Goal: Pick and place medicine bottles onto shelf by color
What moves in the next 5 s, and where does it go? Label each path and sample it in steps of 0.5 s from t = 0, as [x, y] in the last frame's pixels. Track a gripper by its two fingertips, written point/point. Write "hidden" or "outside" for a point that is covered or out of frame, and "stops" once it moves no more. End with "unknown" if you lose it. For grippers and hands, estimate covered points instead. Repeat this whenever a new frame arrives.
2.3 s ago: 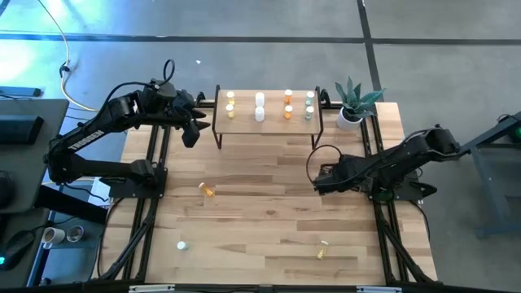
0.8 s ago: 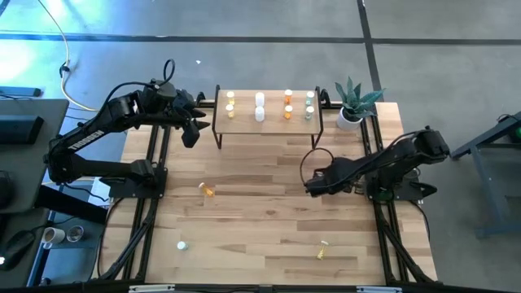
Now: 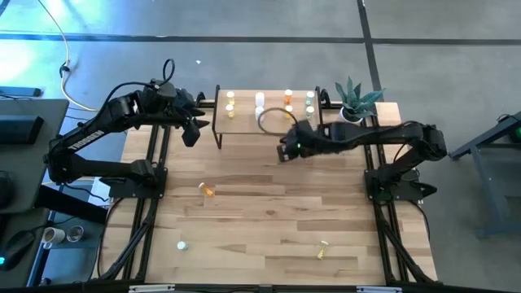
white medicine bottle: hidden hidden hidden [265, 105] [260, 124] stops
robot's right gripper: [286, 151]/[292, 149] [278, 113]/[283, 110] [274, 88]/[279, 84] [264, 107]/[267, 100] [259, 128]/[260, 121] [260, 125]/[262, 118] [260, 124]/[261, 118] [259, 125]/[260, 118] [259, 124]/[260, 115] stops

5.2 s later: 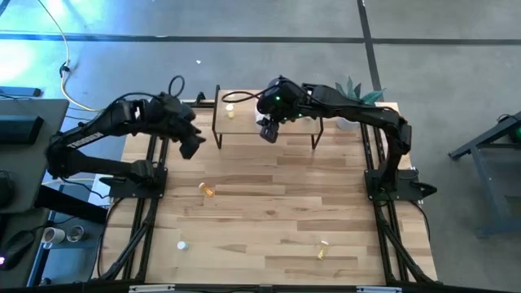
robot's left gripper: [201, 133]/[205, 140] [200, 171]/[202, 180] [190, 205]/[190, 215] [181, 226]/[180, 235] [170, 241]/[170, 251] [176, 250]/[176, 259] [180, 247]/[182, 256] [184, 244]/[186, 252] [185, 245]/[187, 251] [186, 246]/[187, 251] [192, 244]/[192, 249]
robot's right gripper: [258, 122]/[261, 113] [258, 122]/[263, 115] [254, 134]/[259, 127] [253, 140]/[258, 133] [254, 142]/[259, 134] [255, 145]/[260, 138] [255, 145]/[260, 137] [255, 145]/[260, 137] [255, 145]/[259, 137] [255, 145]/[259, 137] [249, 163]/[253, 154]

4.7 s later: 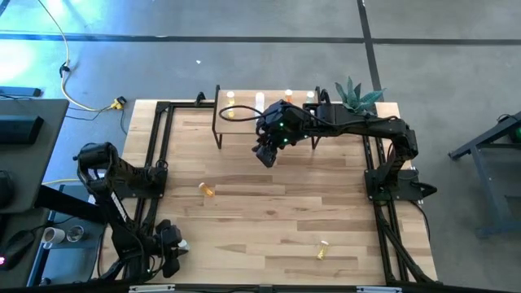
green medicine bottle: [184, 245] [195, 234] [206, 222] [217, 207] [226, 185] [231, 174] [232, 168] [233, 166] [234, 166] [236, 163] [241, 157]
robot's left gripper: [186, 246]/[187, 251] [196, 240]/[197, 245] [209, 224]/[209, 229] [221, 208]/[221, 214] [231, 186]/[231, 192] [236, 173]/[236, 178] [239, 169]/[239, 175] [238, 165]/[238, 171] stops
robot's right gripper: [253, 150]/[258, 142] [249, 170]/[252, 161] [244, 183]/[245, 172] [244, 182]/[244, 169] [236, 184]/[236, 171] [233, 171]/[233, 159] [232, 172]/[232, 159] [231, 171]/[231, 158] [232, 170]/[231, 160] stops

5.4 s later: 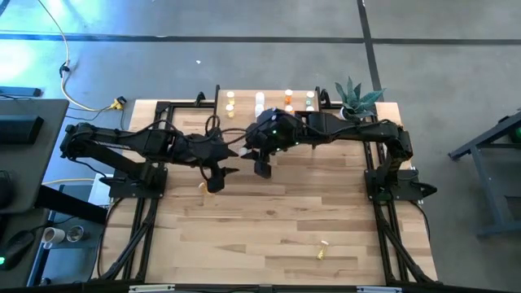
green medicine bottle: [245, 153] [271, 123] [295, 101] [310, 109] [313, 121] stops
robot's left gripper: [238, 156]/[239, 169] [239, 142]/[241, 155] [235, 130]/[239, 142] [232, 121]/[236, 132] [230, 117]/[235, 128] stops
robot's right gripper: [242, 157]/[242, 151] [254, 132]/[255, 126] [290, 102]/[292, 96] [306, 108]/[309, 104] [307, 121]/[311, 117] [308, 124]/[311, 120] [306, 124]/[309, 121] [306, 124]/[310, 120] [307, 123]/[311, 119] [306, 123]/[312, 119] [305, 120]/[311, 115]

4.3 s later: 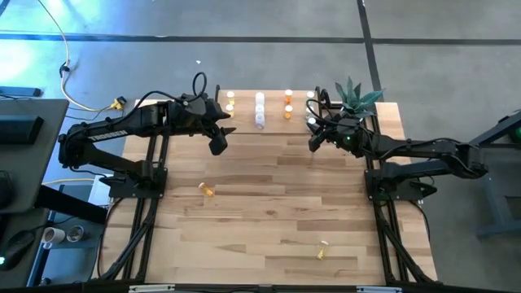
robot's left gripper: [230, 117]/[235, 128] [230, 117]/[235, 128] [231, 118]/[235, 129] [223, 129]/[228, 140] [219, 154]/[222, 165] [219, 164]/[220, 176] [218, 171]/[219, 183] [217, 176]/[217, 189] stops
robot's right gripper: [307, 123]/[311, 119] [306, 123]/[312, 118] [305, 116]/[311, 110] [309, 108]/[315, 102] [303, 140]/[308, 136] [302, 189]/[309, 187] [306, 219]/[315, 219] [317, 241]/[325, 242] [317, 252]/[326, 252] stops

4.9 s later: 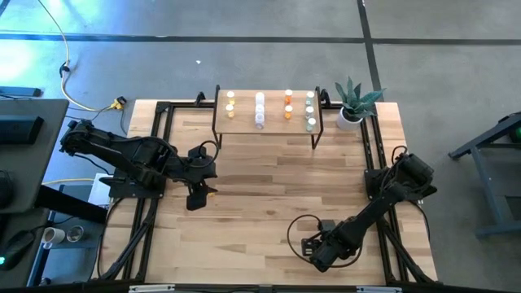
yellow medicine bottle: hidden hidden hidden hidden [241, 185] [240, 175] [240, 174] [240, 173] [240, 173] [240, 171] [236, 160]
robot's left gripper: [216, 178]/[217, 191] [216, 180]/[216, 192] [216, 182]/[215, 194] [216, 181]/[216, 192] [225, 173]/[223, 185] [235, 163]/[234, 175] [239, 167]/[238, 178] [241, 168]/[240, 177] [241, 171]/[240, 176] [240, 171]/[240, 176] [234, 160]/[234, 166]
robot's right gripper: [317, 252]/[324, 252] [314, 251]/[319, 251] [276, 240]/[279, 238] [242, 210]/[244, 206] [241, 191]/[242, 186] [241, 182]/[242, 178] [241, 180]/[242, 176] [241, 181]/[242, 177] [241, 181]/[242, 177] [241, 181]/[242, 175] [243, 173]/[246, 164]

